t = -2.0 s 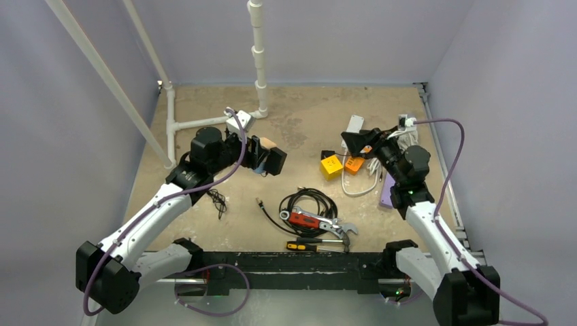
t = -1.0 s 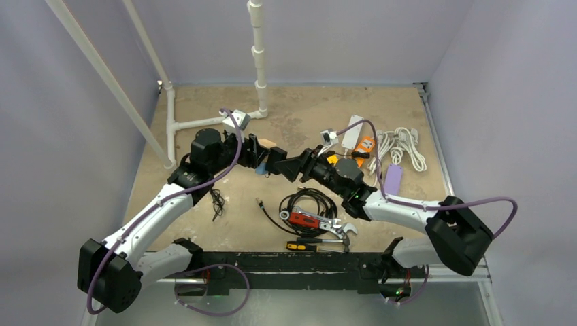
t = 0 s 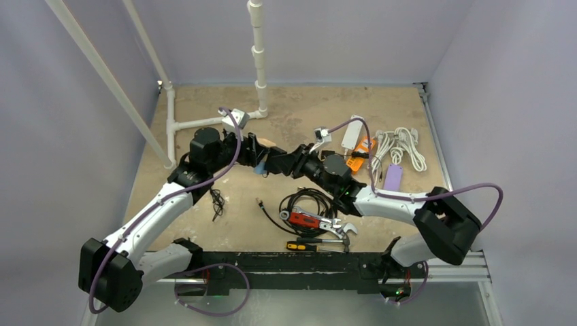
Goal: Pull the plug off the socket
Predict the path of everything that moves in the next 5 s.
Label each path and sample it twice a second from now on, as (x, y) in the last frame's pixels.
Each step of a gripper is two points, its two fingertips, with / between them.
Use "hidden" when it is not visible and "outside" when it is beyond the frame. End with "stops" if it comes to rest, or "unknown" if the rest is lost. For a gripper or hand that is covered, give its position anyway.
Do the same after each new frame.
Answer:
tan cube socket: (265, 149) (270, 149) (268, 149) (269, 149) (272, 148) (273, 148) (274, 148) (278, 150) stops
black power adapter with cord: (275, 161) (281, 160) (278, 160) (279, 161) (282, 160) (282, 160) (284, 161) (288, 162) stops
blue plug: (261, 167) (265, 167) (264, 166) (266, 167) (270, 166) (271, 166) (273, 167) (276, 169) stops
robot's right gripper: (273, 157)/(278, 156) (278, 158)/(283, 156) (273, 157)/(280, 156) (274, 158)/(281, 157) (276, 158)/(284, 156) (276, 158)/(283, 156) (277, 159)/(285, 157) (284, 160)/(290, 158) stops

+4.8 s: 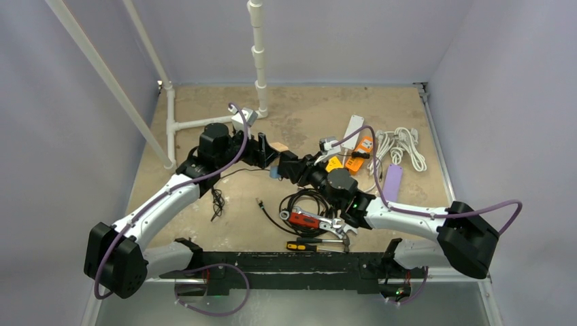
tan cube socket: (278, 152) (279, 151) (277, 151) (273, 148) (276, 148) (271, 149) (269, 150) (256, 143) (241, 137) (241, 137) (247, 140)
black power adapter with cord: (288, 165) (288, 164) (288, 163) (283, 159) (287, 159) (281, 160) (287, 154) (300, 140) (360, 91) (381, 74) (339, 124)
blue plug: (276, 171) (277, 171) (276, 170) (272, 167) (273, 167) (269, 167) (267, 168) (255, 161) (243, 154) (243, 154) (248, 157)
robot's left gripper: (263, 145)/(279, 152) (270, 146)/(281, 152) (270, 146)/(281, 152) (264, 142)/(276, 147) (266, 141)/(278, 147) (260, 143)/(273, 147) (257, 143)/(270, 147) (250, 143)/(264, 146) (224, 131)/(238, 132) (228, 133)/(242, 134) (235, 135)/(248, 137)
robot's right gripper: (282, 162)/(289, 160) (283, 162)/(290, 160) (286, 161)/(292, 159) (278, 156)/(285, 155) (284, 156)/(290, 154) (276, 157)/(284, 156) (286, 151)/(292, 150) (292, 144)/(298, 143) (369, 77)/(378, 79) (372, 75)/(381, 77) (331, 126)/(338, 126)

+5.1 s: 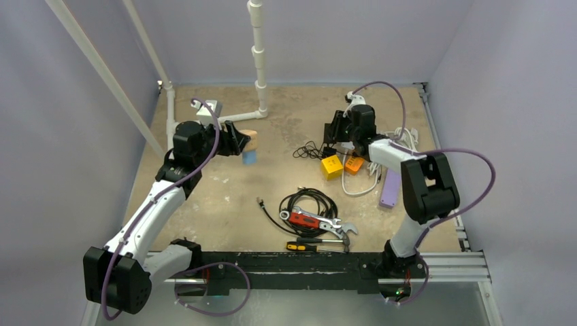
blue plug: (249, 158) (250, 158) (253, 155) (261, 153) (264, 151) (261, 151) (261, 151) (259, 151) (262, 153) stops
robot's right gripper: (327, 130)/(334, 130) (325, 128)/(337, 129) (329, 118)/(348, 120) (271, 139)/(288, 129) (257, 159)/(274, 152) (256, 154)/(271, 149) (255, 152)/(268, 147) (253, 155)/(267, 150) (256, 158)/(266, 153) (258, 156)/(268, 151) (253, 154)/(264, 150)

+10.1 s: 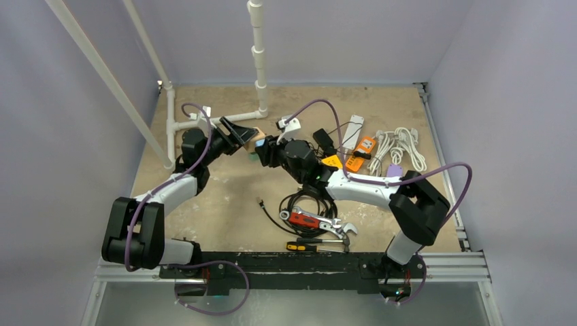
tan cube socket: (254, 140) (256, 141) (252, 140) (256, 144) (267, 139) (275, 141) (272, 146) (270, 149) stops
blue plug: (261, 145) (265, 146) (259, 145) (265, 149) (277, 143) (285, 145) (284, 149) stops
green plug: (254, 156) (255, 157) (249, 156) (254, 158) (266, 154) (274, 156) (271, 163) (272, 166) stops
robot's left gripper: (249, 137)/(257, 131) (250, 138)/(258, 132) (245, 137)/(253, 130) (249, 140)/(257, 134) (245, 135)/(260, 129) (258, 141)/(279, 150) (255, 147)/(276, 158) (264, 152)/(276, 159) (263, 154)/(276, 163) (260, 150)/(271, 157) (261, 153)/(273, 162)
robot's right gripper: (257, 148)/(268, 144) (259, 150)/(270, 146) (255, 148)/(266, 146) (258, 154)/(268, 150) (268, 149)/(278, 146) (283, 148)/(291, 144) (278, 154)/(284, 148) stops

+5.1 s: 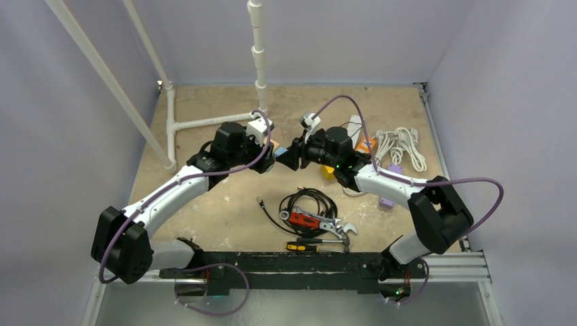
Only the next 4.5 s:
tan cube socket: (269, 150) (266, 147) (266, 148) (267, 149) (264, 147) (264, 151) (247, 139) (242, 134) (242, 134) (244, 125)
blue plug: (281, 153) (279, 150) (279, 152) (280, 152) (280, 149) (284, 148) (314, 133) hidden hidden (344, 158)
green plug: (269, 167) (266, 164) (266, 165) (267, 165) (265, 164) (262, 168) (251, 156) (248, 151) (248, 150) (254, 140)
robot's left gripper: (262, 152)/(274, 161) (258, 149)/(270, 156) (259, 152)/(271, 161) (259, 150)/(271, 158) (258, 148)/(269, 155) (256, 153)/(268, 162) (237, 141)/(251, 145) (236, 138)/(250, 141) (236, 138)/(250, 141) (238, 133)/(251, 135)
robot's right gripper: (278, 157)/(284, 150) (274, 154)/(281, 147) (275, 158)/(282, 151) (277, 156)/(284, 150) (275, 152)/(282, 146) (281, 150)/(289, 145) (298, 134)/(308, 131) (338, 142)/(349, 145) (339, 148)/(350, 151) (335, 140)/(354, 144)

